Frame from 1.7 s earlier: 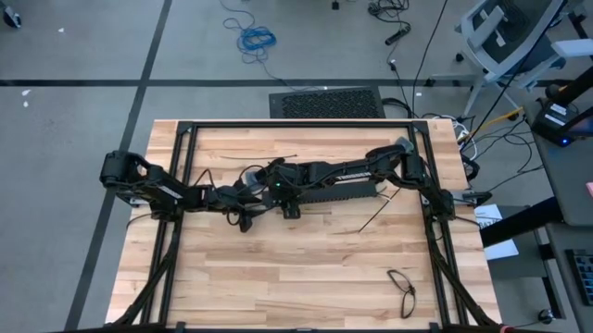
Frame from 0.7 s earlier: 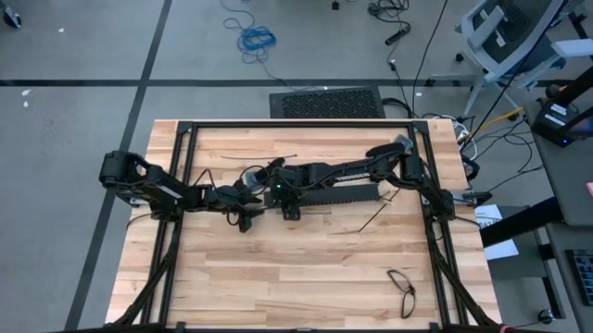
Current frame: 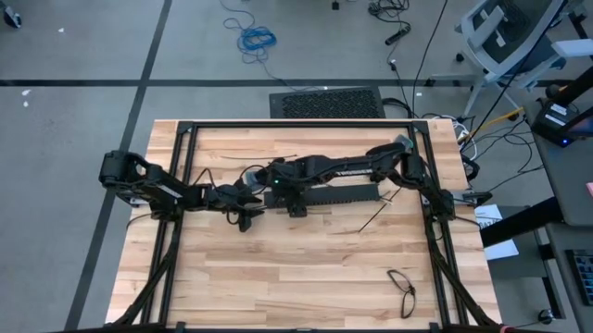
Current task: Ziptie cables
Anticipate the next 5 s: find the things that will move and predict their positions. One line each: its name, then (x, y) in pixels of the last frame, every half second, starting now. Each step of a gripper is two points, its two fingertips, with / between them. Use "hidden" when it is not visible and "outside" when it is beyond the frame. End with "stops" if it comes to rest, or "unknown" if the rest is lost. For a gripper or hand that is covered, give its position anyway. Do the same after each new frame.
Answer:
robot's left gripper: (259, 206)/(261, 216) (259, 206)/(261, 216) (259, 206)/(261, 216) (259, 206)/(261, 216) (261, 205)/(263, 215) (261, 204)/(263, 215) (263, 202)/(265, 214) (266, 196)/(269, 214) (271, 195)/(275, 213) stops
robot's right gripper: (287, 205)/(287, 185) (327, 205)/(326, 186) (366, 200)/(371, 181) (370, 200)/(376, 181) (370, 200)/(375, 181) (364, 199)/(370, 180) stops

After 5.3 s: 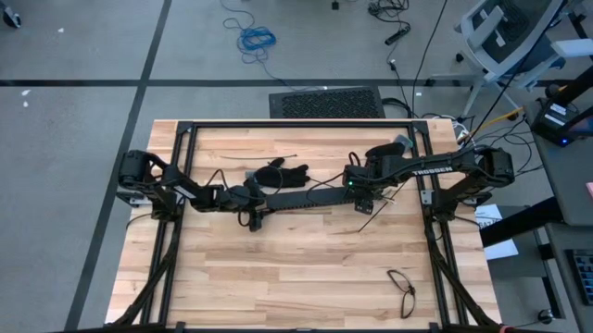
robot's right gripper: (360, 198)/(366, 180) (363, 199)/(368, 181) (362, 197)/(366, 183) (363, 197)/(367, 183) (364, 197)/(368, 183) (365, 197)/(368, 183) (367, 197)/(370, 183) (368, 198)/(371, 184) (370, 198)/(373, 184) (369, 199)/(372, 185) (372, 204)/(376, 186)

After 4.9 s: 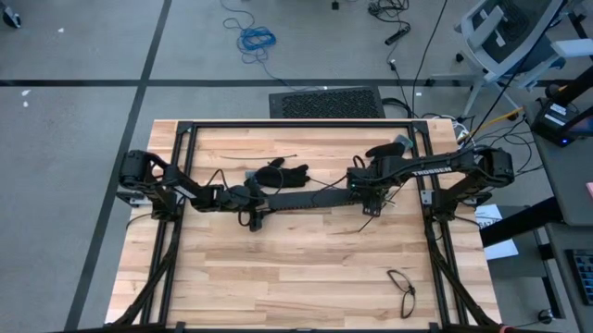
black slotted cable duct: (325, 198) (324, 201) (316, 205) (309, 206) (309, 206) (309, 210) (311, 216) stops
robot's left gripper: (271, 199)/(272, 212) (271, 199)/(273, 212) (263, 204)/(264, 217) (253, 206)/(254, 218) (256, 202)/(256, 215) (254, 202)/(255, 220) (259, 215)/(251, 236) (247, 157)/(250, 182) (271, 190)/(267, 213) (283, 189)/(287, 202) (290, 185)/(296, 193)
robot's right gripper: (370, 203)/(375, 186) (363, 199)/(365, 180) (352, 189)/(355, 169) (343, 186)/(349, 166) (339, 184)/(345, 164) (339, 184)/(345, 164) (338, 179)/(345, 159) (332, 147)/(343, 128) (362, 136)/(372, 124) (380, 141)/(380, 141) (382, 142)/(382, 142)

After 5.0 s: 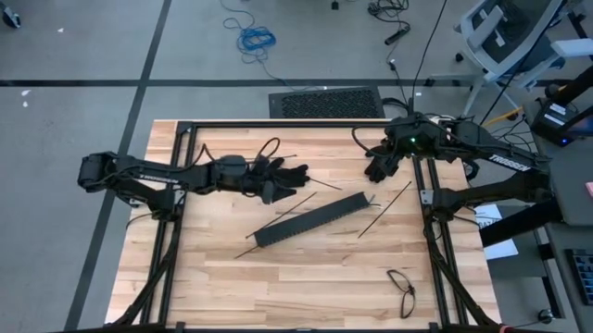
black slotted cable duct: (311, 220) (311, 220) (311, 220) (311, 219) (310, 216) (309, 214) (307, 207) stops
robot's left gripper: (290, 185)/(296, 193) (308, 177)/(308, 179) (332, 208)/(332, 209) (346, 225)/(346, 225) (311, 242)/(311, 242) (284, 239)/(284, 239) (248, 229)/(248, 229) (247, 218)/(247, 218) (222, 189)/(222, 189) (208, 169)/(208, 169) (226, 198)/(226, 198)
robot's right gripper: (382, 142)/(382, 142) (382, 140)/(382, 140) (382, 150)/(382, 150) (385, 148)/(385, 148) (388, 145)/(388, 145) (390, 143)/(390, 143) (387, 141)/(387, 141) (386, 140)/(386, 140) (378, 138)/(378, 138) (372, 122)/(372, 122) (373, 124)/(373, 124)

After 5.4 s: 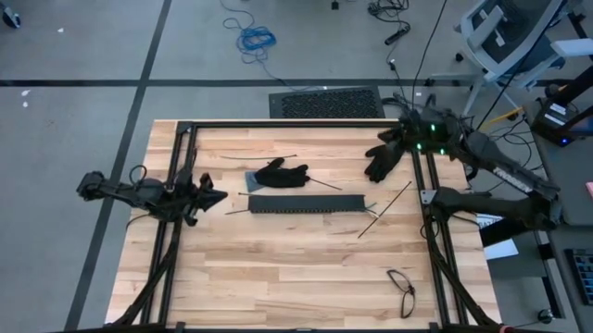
robot's left gripper: (229, 199)/(229, 199) (230, 187)/(230, 187) (233, 197)/(233, 197) (229, 207)/(229, 207) (235, 205)/(235, 205) (235, 202)/(235, 202) (235, 202)/(235, 202) (241, 213)/(241, 213) (242, 216)/(242, 216) (241, 212)/(241, 212) (241, 211)/(241, 211)
robot's right gripper: (377, 132)/(377, 132) (390, 162)/(390, 162) (381, 153)/(381, 153) (374, 178)/(374, 178) (370, 192)/(370, 192) (368, 191)/(368, 191) (366, 194)/(366, 194) (365, 196)/(365, 196) stops

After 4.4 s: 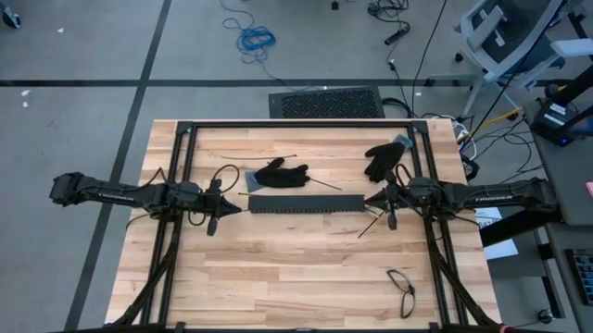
robot's left gripper: (241, 212)/(241, 212) (241, 212)/(241, 212) (241, 207)/(241, 207) (235, 199)/(235, 199) stops
robot's right gripper: (364, 201)/(364, 201) (364, 201)/(364, 201) (373, 189)/(373, 189) stops

